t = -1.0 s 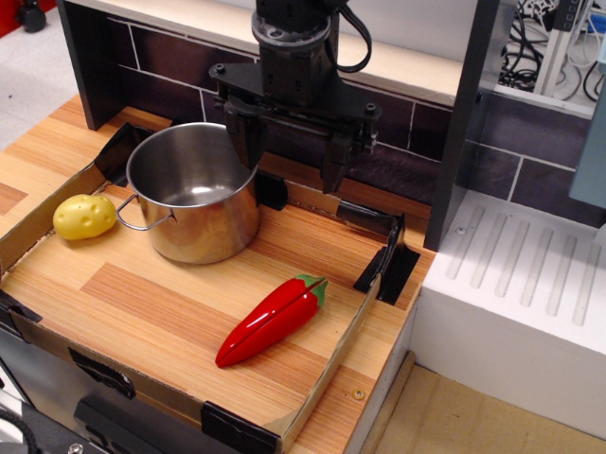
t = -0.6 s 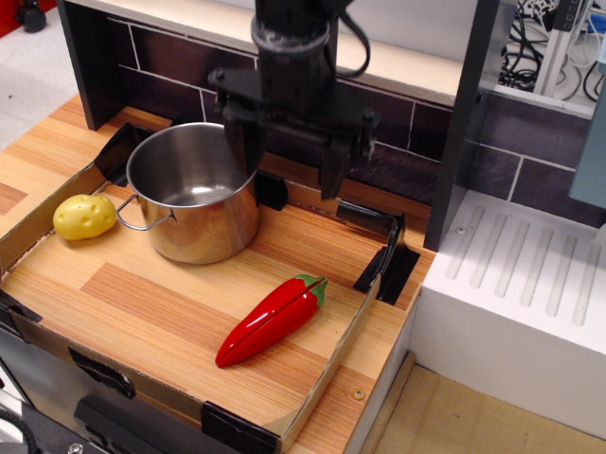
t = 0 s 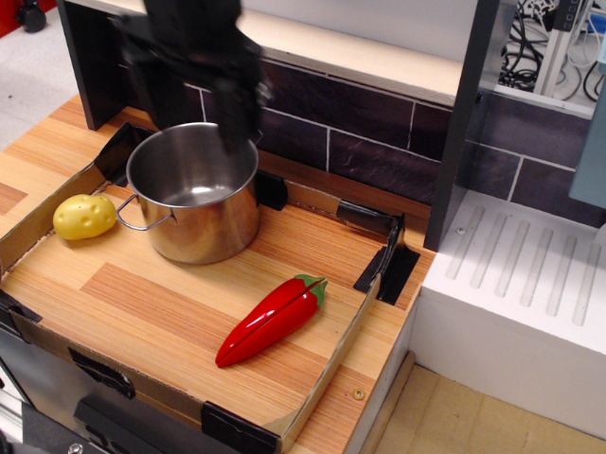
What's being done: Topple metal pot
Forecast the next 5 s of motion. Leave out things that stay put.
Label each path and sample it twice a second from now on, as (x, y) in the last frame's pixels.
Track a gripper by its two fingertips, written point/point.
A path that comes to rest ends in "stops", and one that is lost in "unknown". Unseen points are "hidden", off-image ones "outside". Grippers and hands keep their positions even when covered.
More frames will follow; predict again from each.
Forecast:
metal pot: (194, 193) (194, 193) (194, 193) (194, 193) (192, 192) (195, 189) (187, 185) (160, 166) (173, 170) (182, 183) (185, 206)
black robot gripper: (161, 129)/(234, 151) (114, 112)/(177, 135) (105, 130)/(160, 153) (130, 143)/(168, 158) (139, 149)/(153, 156) (138, 148)/(150, 155) (130, 138)/(140, 145) (110, 123)/(119, 129) (131, 129)/(139, 135) (142, 140)/(150, 147) (130, 168)/(151, 189)

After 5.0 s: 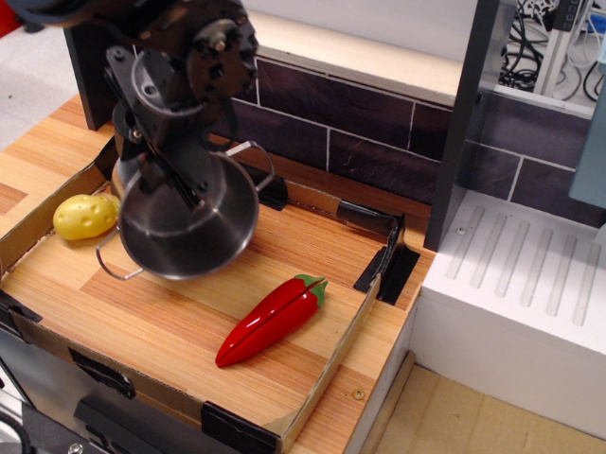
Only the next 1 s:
metal pot: (185, 206) (197, 212) (224, 203)
black robot gripper: (130, 168)/(151, 189) (125, 154)/(178, 197) (125, 121)/(182, 149)

